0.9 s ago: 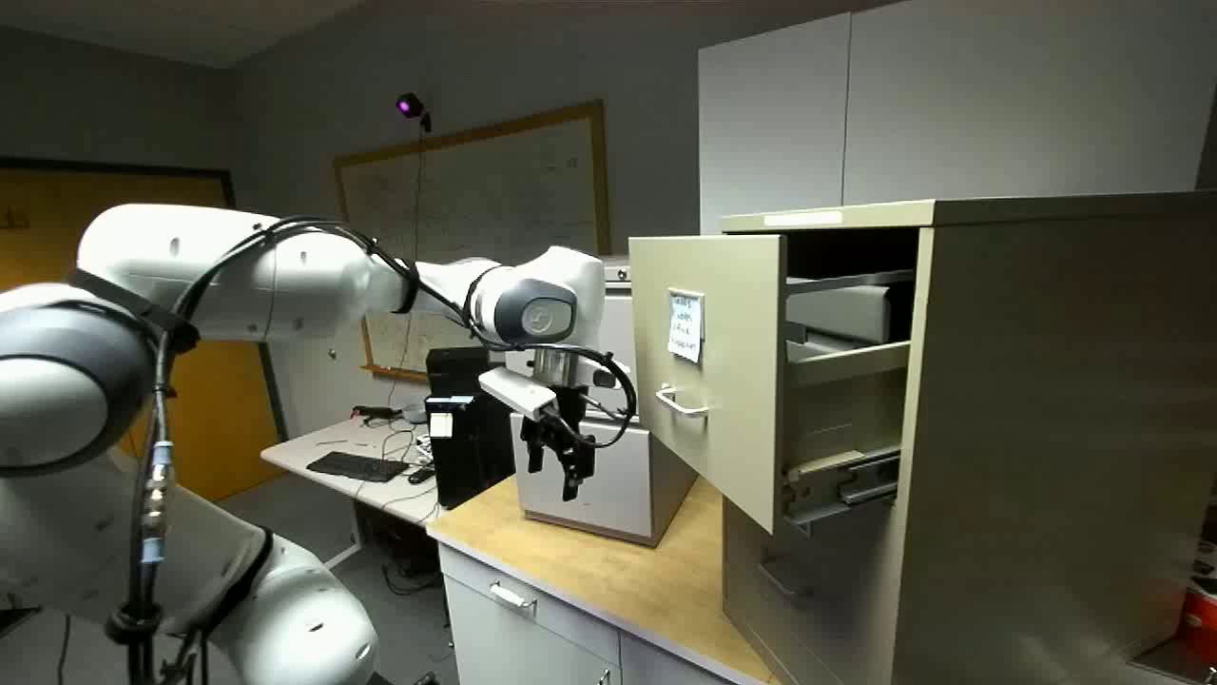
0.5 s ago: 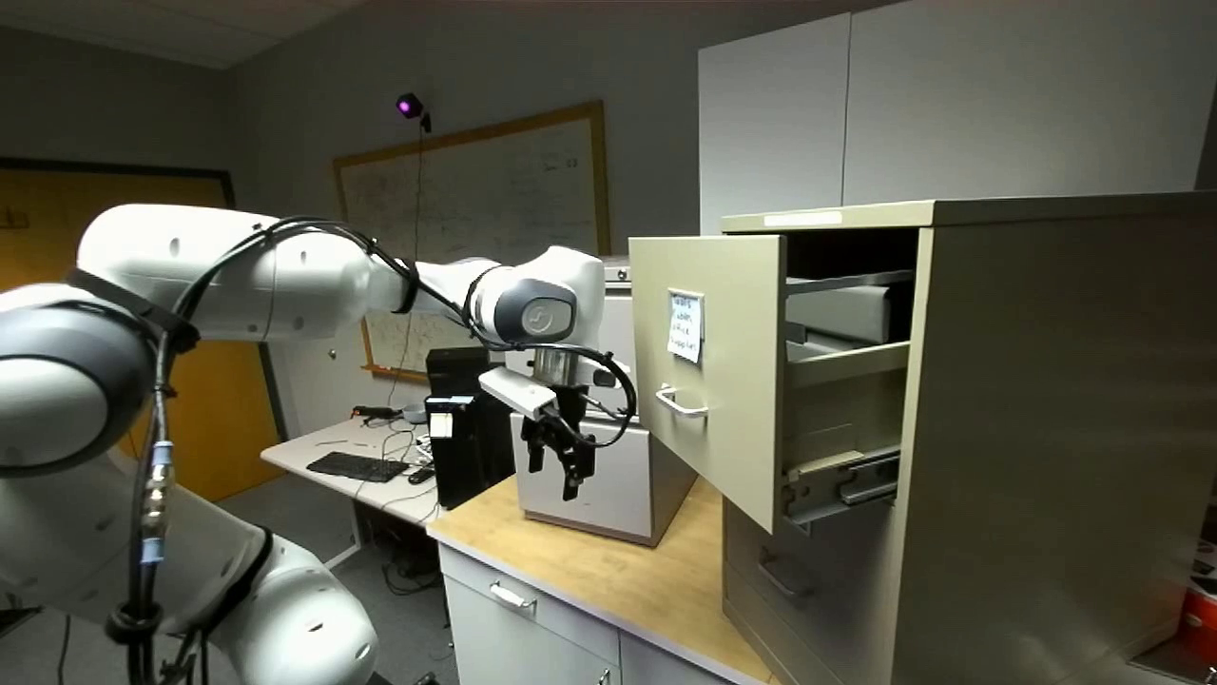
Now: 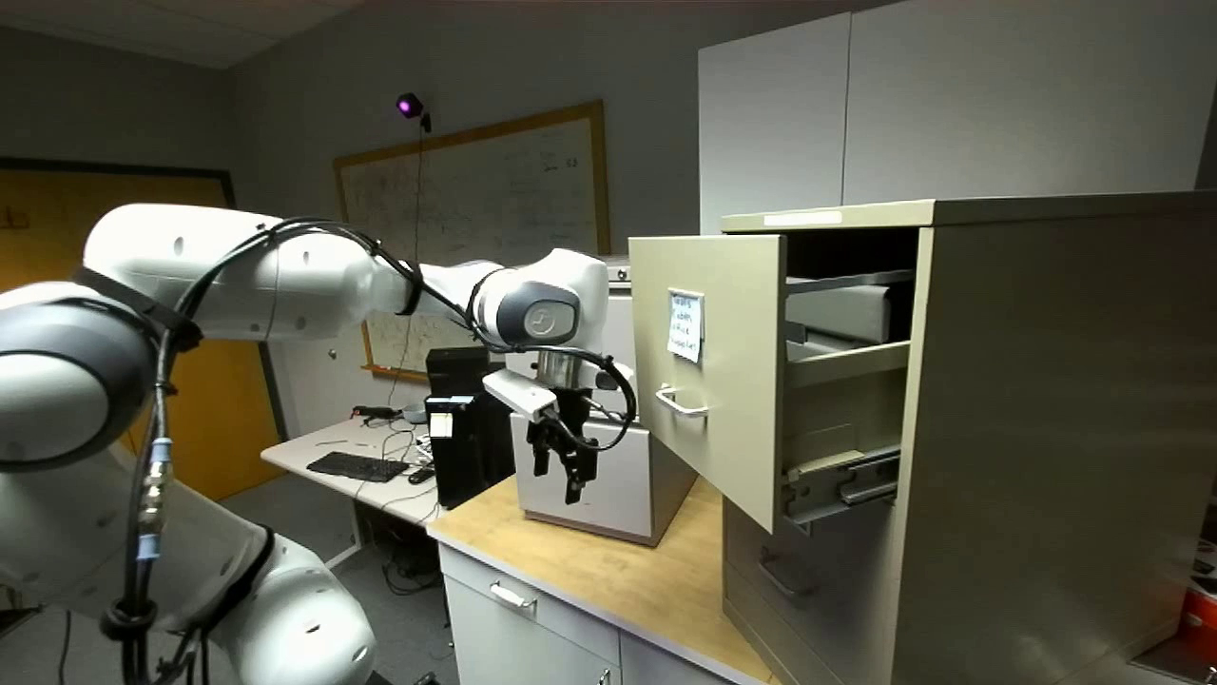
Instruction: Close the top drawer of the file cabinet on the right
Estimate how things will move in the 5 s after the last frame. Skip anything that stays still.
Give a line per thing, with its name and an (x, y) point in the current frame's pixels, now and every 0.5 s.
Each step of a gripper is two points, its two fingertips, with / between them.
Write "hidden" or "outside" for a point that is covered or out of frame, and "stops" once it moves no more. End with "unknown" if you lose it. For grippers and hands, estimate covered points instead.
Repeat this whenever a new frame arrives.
beige file cabinet drawer with paper label: (759, 369) (759, 369) (759, 369) (759, 369) (759, 369) (760, 369) (761, 369) (767, 368) (783, 366) (797, 363) (803, 360)
gripper: (570, 501)/(540, 475) (579, 479)/(569, 467) (605, 439)/(605, 439) (666, 424)/(666, 423) (684, 431)/(684, 430) (690, 415)/(690, 415) (714, 351)/(714, 351) (727, 342)/(727, 341) (762, 337)/(762, 337) (792, 332)/(791, 332) (801, 331)/(801, 331)

